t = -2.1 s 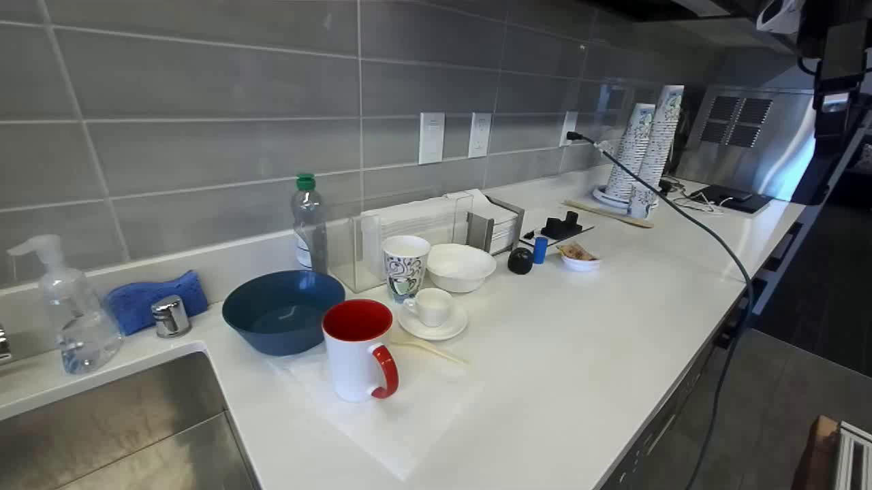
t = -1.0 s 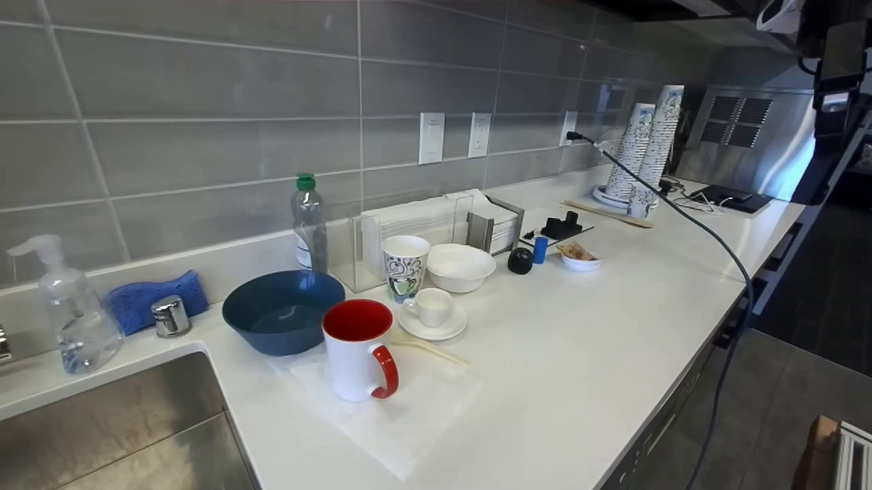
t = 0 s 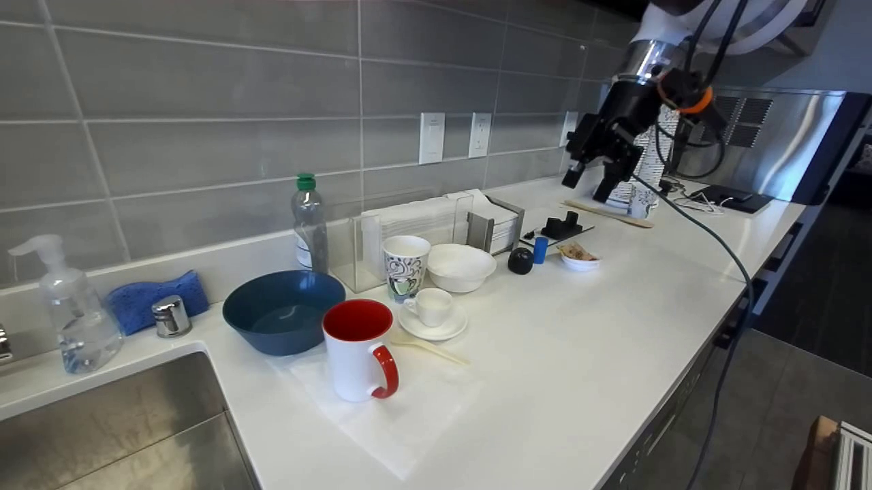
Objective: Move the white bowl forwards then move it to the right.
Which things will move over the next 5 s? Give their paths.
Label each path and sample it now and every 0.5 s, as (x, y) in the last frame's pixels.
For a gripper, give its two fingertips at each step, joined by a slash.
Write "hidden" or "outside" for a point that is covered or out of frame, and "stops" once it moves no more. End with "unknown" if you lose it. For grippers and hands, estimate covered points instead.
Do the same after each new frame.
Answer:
white bowl: (459, 268) (459, 268) (459, 268) (459, 268) (459, 268) (459, 268) (465, 267) (521, 272) (576, 276) (646, 272) (635, 264)
gripper: (598, 202)/(569, 189) (534, 242)/(502, 229) (525, 246)/(493, 234) (533, 257)/(502, 245) (519, 267)/(488, 253) (495, 275)/(476, 267) (489, 274)/(485, 273) (522, 272)/(520, 271) (602, 280)/(600, 279) (671, 272)/(670, 271) (656, 264)/(655, 264)

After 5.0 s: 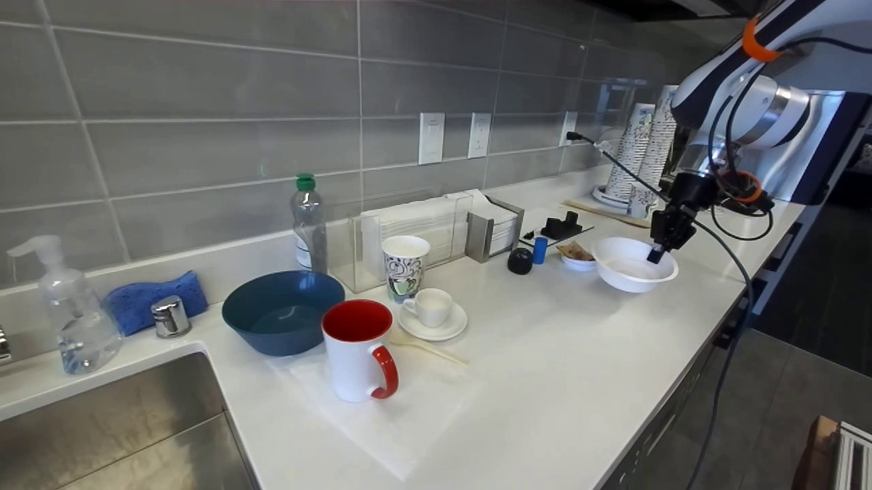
white bowl: (635, 264) (619, 277) (613, 282) (613, 282) (613, 282) (613, 282) (613, 282) (620, 281) (637, 278) (667, 276) (675, 266)
gripper: (656, 264)/(655, 264) (638, 276)/(633, 275) (652, 269)/(638, 267) (650, 240)/(625, 237) (618, 240)/(583, 242) (616, 256)/(578, 264) (604, 270)/(572, 277) (594, 281)/(581, 284) (607, 280)/(604, 281) (639, 279)/(636, 280) (646, 268)/(644, 269)

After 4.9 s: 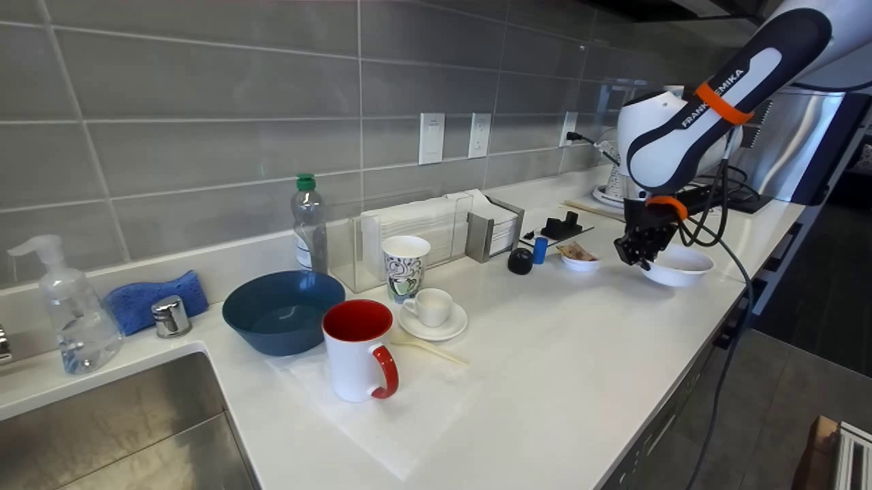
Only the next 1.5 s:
gripper: (647, 269)/(645, 270) (647, 268)/(641, 271) (654, 262)/(631, 272) (656, 240)/(623, 253)

